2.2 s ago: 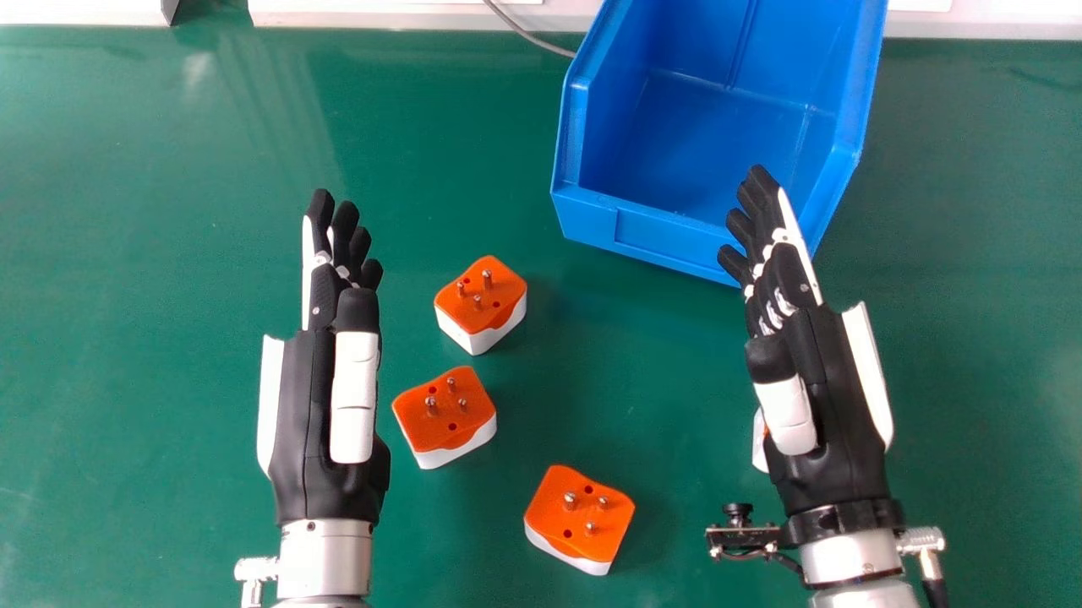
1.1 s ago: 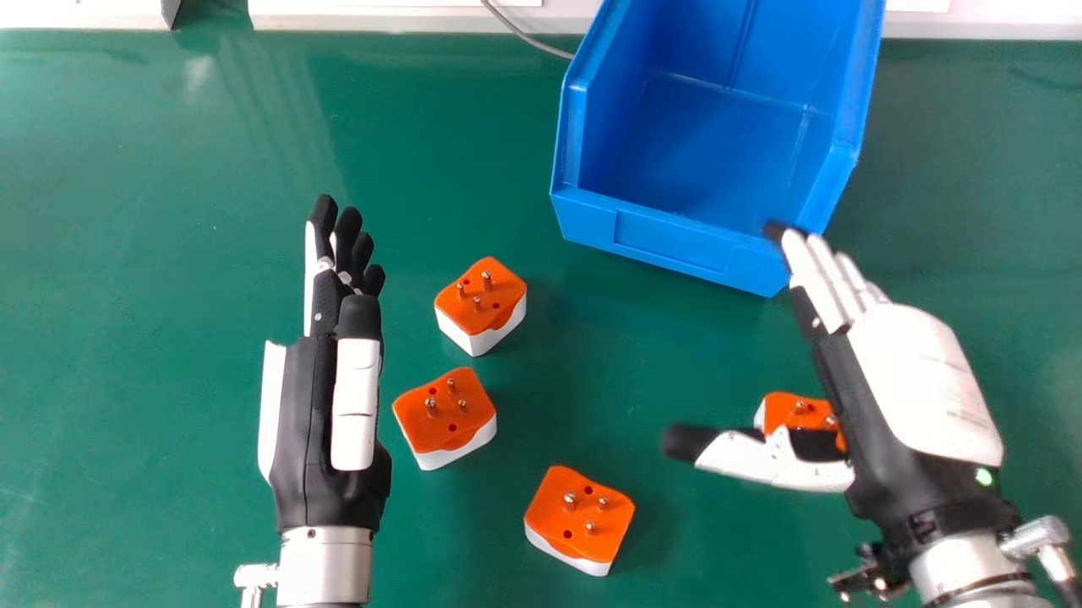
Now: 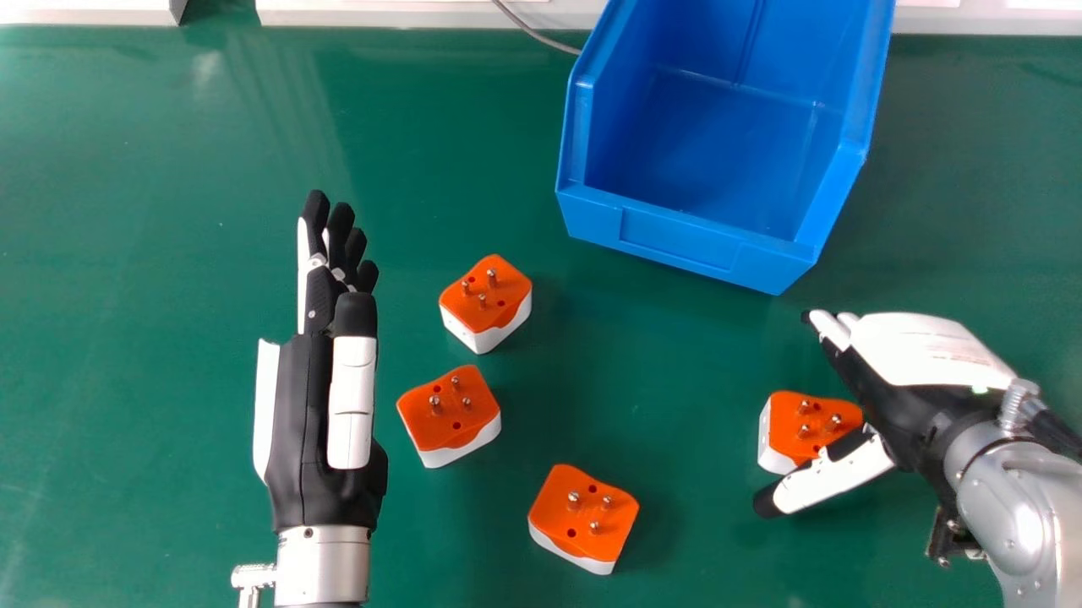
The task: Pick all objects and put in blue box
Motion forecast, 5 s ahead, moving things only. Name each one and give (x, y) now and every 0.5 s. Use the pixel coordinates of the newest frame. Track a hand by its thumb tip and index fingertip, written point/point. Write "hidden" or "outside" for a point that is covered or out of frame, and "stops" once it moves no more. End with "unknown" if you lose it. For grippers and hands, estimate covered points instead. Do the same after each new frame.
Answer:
orange and white plug adapter: (805, 432) (805, 432) (805, 432) (810, 417) (808, 409) (805, 409) (804, 410) (801, 414) (795, 422) (720, 356) (644, 226)
left robot hand: (357, 297)/(316, 193) (363, 290)/(323, 186) (369, 280)/(325, 174) (373, 280)/(329, 172) (374, 280)/(331, 172) (374, 280)/(330, 172) (374, 280)/(330, 172) (375, 279)/(331, 171) (377, 275)/(333, 169) stops
right robot hand: (759, 505)/(805, 316) (787, 525)/(767, 324) (796, 532)/(719, 323) (805, 501)/(732, 324) (799, 474)/(742, 330) (790, 462)/(749, 347) (788, 461)/(753, 361) (785, 465)/(753, 372) (779, 476)/(746, 382) (694, 415)/(671, 304) (600, 292)/(598, 160)

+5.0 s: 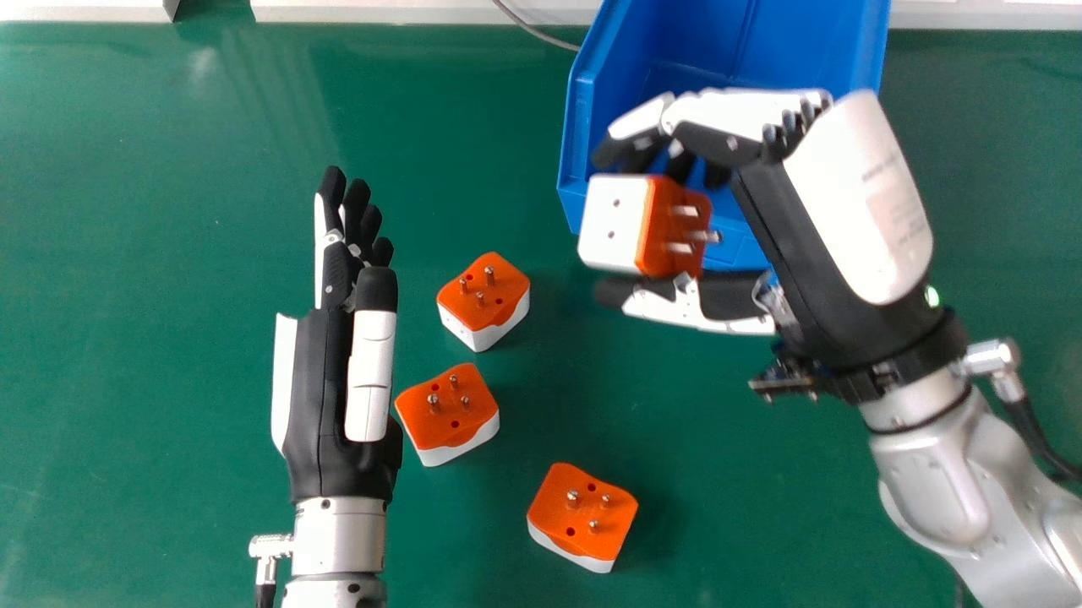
orange and white plug adapter: (644, 226) (653, 115) (661, 3) (709, 29) (723, 113) (742, 116) (757, 86) (755, 88) (754, 89) (752, 95) (751, 98)
right robot hand: (600, 292)/(598, 160) (621, 174)/(620, 80) (642, 56)/(642, 0) (692, 85)/(681, 0) (725, 139)/(688, 30) (703, 159)/(664, 20) (671, 234)/(631, 50) (652, 367)/(597, 133) (632, 500)/(563, 216) (580, 586)/(537, 318) (538, 590)/(555, 354)

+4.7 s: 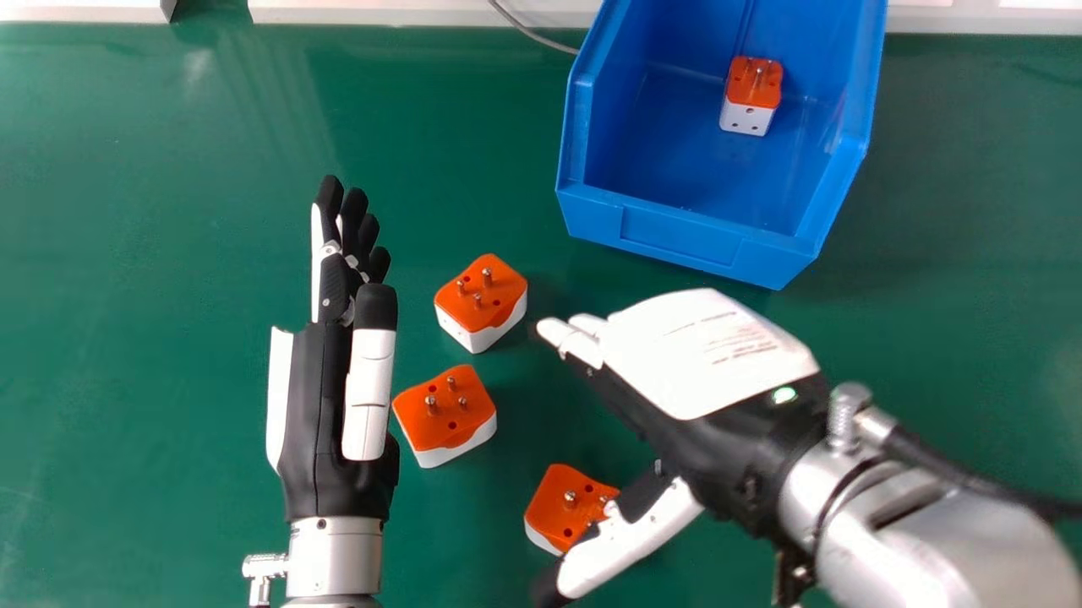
orange and white plug adapter: (582, 517) (582, 517) (582, 517) (577, 519) (572, 520) (566, 520) (567, 520) (572, 530) (576, 539) (578, 539) (573, 529)
right robot hand: (541, 596)/(531, 333) (536, 586)/(571, 368) (585, 576)/(600, 392) (586, 594)/(592, 415) (577, 606)/(579, 428) (547, 600)/(554, 424) (517, 589)/(522, 422) (520, 593)/(507, 455) (536, 600)/(510, 482) (541, 600)/(515, 488) (531, 586)/(511, 478)

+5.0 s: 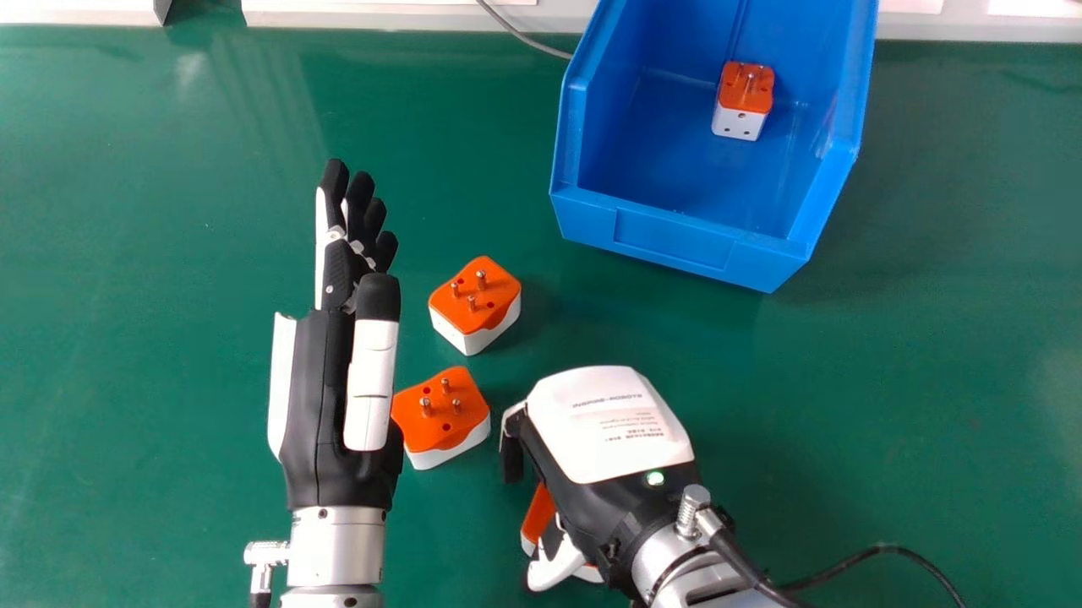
orange and white plug adapter: (573, 529) (568, 510) (568, 391) (623, 193) (641, 146) (674, 429) (689, 499) stops
left robot hand: (380, 279)/(336, 162) (380, 279)/(336, 162) (382, 283)/(338, 171) (385, 279)/(339, 168) (389, 267)/(341, 158) (390, 255)/(341, 147) (390, 253)/(340, 143) (387, 263)/(335, 150) (380, 272)/(331, 157) stops
right robot hand: (531, 586)/(511, 478) (522, 562)/(509, 454) (515, 445)/(516, 328) (561, 242)/(579, 127) (605, 67)/(633, 0) (633, 47)/(649, 0) (635, 42)/(644, 0) (600, 37)/(617, 0) (598, 157)/(610, 47) (645, 319)/(610, 198) (668, 458)/(605, 316)

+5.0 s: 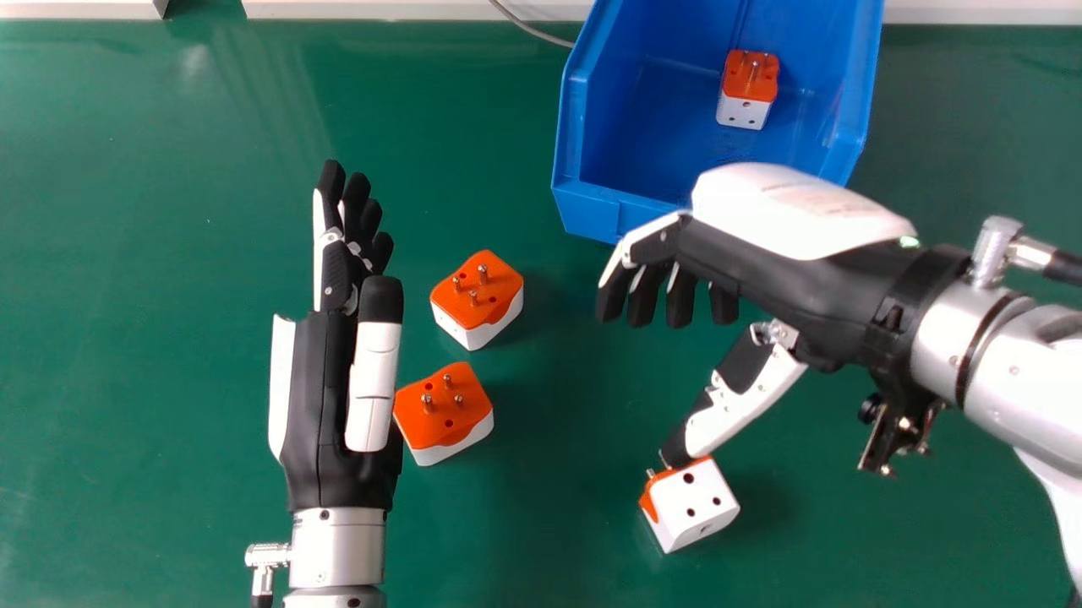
right robot hand: (668, 458)/(605, 316) (676, 488)/(615, 316) (681, 533)/(622, 327) (674, 573)/(619, 345) (659, 573)/(603, 346) (644, 574)/(586, 347) (640, 571)/(586, 363) (652, 562)/(611, 399) (664, 554)/(636, 436) (656, 546)/(633, 436) (648, 537)/(630, 437)

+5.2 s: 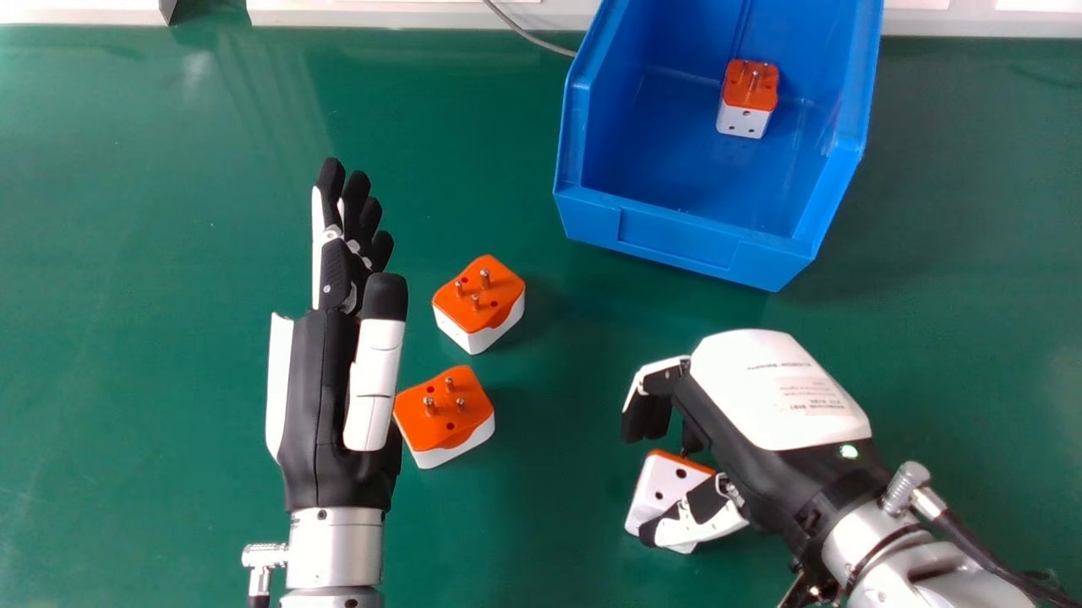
orange and white plug adapter: (673, 502) (681, 498) (681, 484) (667, 427) (662, 379) (681, 277) (722, 128) (748, 0) (731, 14) (760, 63) (754, 41)
left robot hand: (387, 279)/(331, 160) (389, 278)/(334, 160) (390, 277)/(335, 158) (390, 277)/(335, 158) (390, 279)/(336, 160) (394, 278)/(338, 162) (398, 273)/(341, 159) (401, 263)/(341, 151) (402, 248)/(341, 139) stops
right robot hand: (644, 534)/(629, 437) (665, 549)/(649, 453) (662, 537)/(649, 439) (644, 482)/(639, 378) (634, 435)/(636, 331) (647, 334)/(657, 225) (677, 179)/(693, 97) (699, 40)/(715, 0) (705, 55)/(710, 7) (739, 114)/(742, 25) (735, 95)/(737, 0)

